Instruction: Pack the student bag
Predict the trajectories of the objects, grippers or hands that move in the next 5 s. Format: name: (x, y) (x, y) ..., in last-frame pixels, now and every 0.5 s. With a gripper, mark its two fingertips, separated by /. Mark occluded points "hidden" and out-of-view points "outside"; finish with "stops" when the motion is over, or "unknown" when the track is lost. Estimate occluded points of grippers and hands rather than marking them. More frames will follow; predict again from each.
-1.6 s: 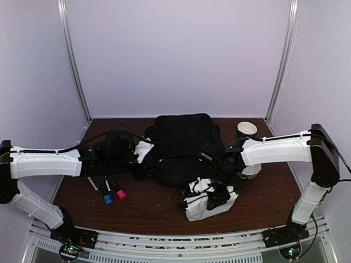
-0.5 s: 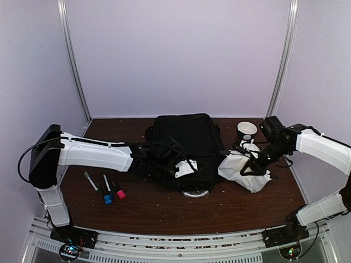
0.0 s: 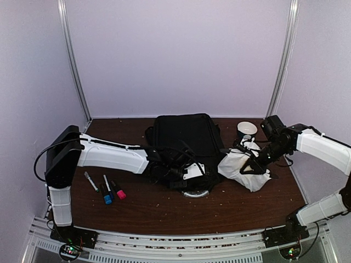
white fabric pouch: (244, 170) (239, 158) (227, 152) (208, 157) (188, 163) hidden hidden hidden (185, 142) (190, 143) (195, 148)
robot's left gripper: (187, 173)/(188, 181) (188, 170)/(188, 170) (187, 140)/(187, 140) (189, 129)/(189, 129) (190, 127)/(190, 127) (190, 128)/(190, 128) (190, 126)/(190, 126) (191, 126)/(191, 126) (190, 126)/(190, 126) (190, 128)/(190, 128) (191, 139)/(191, 139)
robot's right gripper: (241, 172)/(242, 169) (242, 165)/(243, 162) (223, 158)/(223, 154) (207, 153)/(208, 149) (196, 162)/(196, 158) (188, 153)/(188, 151) (188, 146)/(188, 144) (190, 141)/(190, 138) (191, 148)/(191, 138) (193, 166)/(193, 151) (211, 190)/(210, 176)

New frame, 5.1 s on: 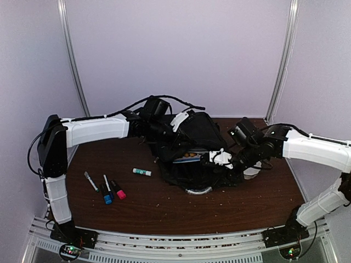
robot's left gripper: (192, 144)/(192, 144) (188, 161)/(190, 163) (171, 144)/(177, 150) (148, 159)/(156, 167) (145, 162)/(151, 167) (147, 165)/(151, 169) (149, 162)/(152, 167) (151, 164)/(153, 168) (152, 165)/(154, 168) stops
robot's right gripper: (215, 186)/(215, 172) (222, 164)/(225, 153) (216, 144)/(222, 134) (219, 149)/(226, 140) (219, 156)/(225, 147) (219, 156)/(225, 147) (219, 157)/(225, 147) (218, 157)/(224, 148) (218, 159)/(224, 150) (213, 155)/(219, 146) (169, 149)/(176, 141)

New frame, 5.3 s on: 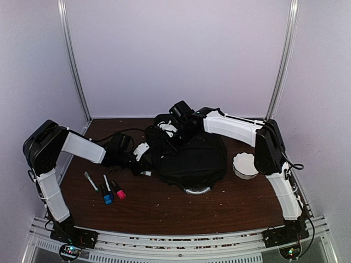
black backpack: (189, 150) (189, 150) (189, 150) (192, 150) (192, 150) (191, 149) (187, 148) (178, 146) stops
robot's left gripper: (152, 167)/(152, 167) (153, 171)/(153, 171) (164, 181)/(164, 181) (177, 182)/(177, 182) (173, 175)/(175, 180) (149, 157)/(156, 165) (150, 161)/(157, 168) (159, 162)/(165, 169) (159, 164)/(164, 175) (160, 169)/(163, 181) (167, 169)/(167, 169)
robot's right gripper: (163, 154)/(170, 147) (162, 154)/(169, 148) (162, 151)/(170, 146) (165, 148)/(174, 143) (201, 127)/(211, 122) (217, 141)/(229, 138) (205, 142)/(216, 141) (194, 136)/(205, 134) (218, 112)/(229, 109) (217, 126)/(225, 124) (219, 135)/(227, 133)

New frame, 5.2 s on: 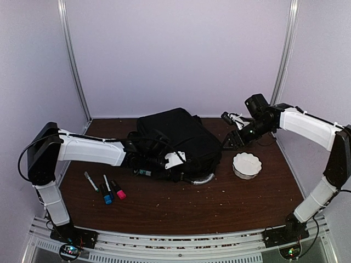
robot's left gripper: (174, 168)/(174, 169) (185, 163)/(185, 164) (191, 160)/(191, 160) (192, 158)/(192, 158) (193, 158)/(193, 158) (193, 157)/(193, 158) (192, 158)/(193, 158) (188, 157)/(191, 162) (186, 158)/(191, 174) (198, 153)/(201, 166) (198, 160)/(199, 166)
robot's right gripper: (221, 149)/(229, 145) (215, 163)/(222, 156) (197, 178)/(202, 173) (197, 174)/(203, 169) (195, 168)/(200, 165) (199, 165)/(200, 165) (206, 164)/(206, 164) (212, 166)/(212, 166) (215, 169)/(215, 169) stops

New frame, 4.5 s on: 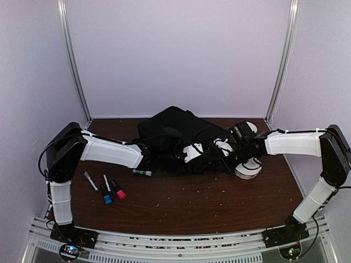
black backpack: (184, 140) (184, 140) (184, 140) (182, 142) (181, 142) (181, 142) (181, 143) (180, 144) (177, 147) stops
robot's left gripper: (198, 153)/(201, 166) (198, 159)/(199, 166) (197, 163)/(197, 164) (181, 164)/(181, 164) (166, 157)/(170, 169) (190, 155)/(196, 166) (194, 158)/(200, 170) (195, 164)/(195, 164) (176, 169)/(176, 169) (160, 159)/(169, 174) (197, 148)/(205, 161)
robot's right gripper: (215, 168)/(215, 168) (215, 169)/(215, 169) (225, 165)/(225, 164) (229, 159)/(229, 159) (223, 162)/(223, 161) (222, 162)/(222, 162) (221, 162)/(221, 162) (222, 161)/(222, 161) (225, 158)/(225, 158) (220, 160)/(221, 160) (220, 160)/(220, 160)

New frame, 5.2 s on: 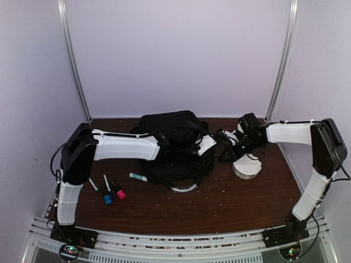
white and green glue stick: (139, 177) (140, 176) (138, 177) (134, 182) (130, 187) stops
robot's left gripper: (203, 150)/(210, 164) (211, 158)/(211, 160) (205, 158)/(205, 159) (204, 159)/(204, 160) (211, 155)/(211, 155) (213, 147)/(221, 164) (179, 113)/(196, 125) (109, 137)/(129, 141) (103, 164)/(116, 164) (103, 167)/(117, 166) (103, 164)/(116, 163)
robot's right gripper: (219, 160)/(220, 160) (219, 159)/(219, 159) (219, 157)/(219, 157) (218, 152)/(218, 152) (229, 141)/(233, 140) (237, 126)/(241, 125) (238, 101)/(244, 99) (191, 130)/(195, 125) (136, 175)/(140, 168) (138, 192)/(142, 184) (137, 192)/(141, 184)

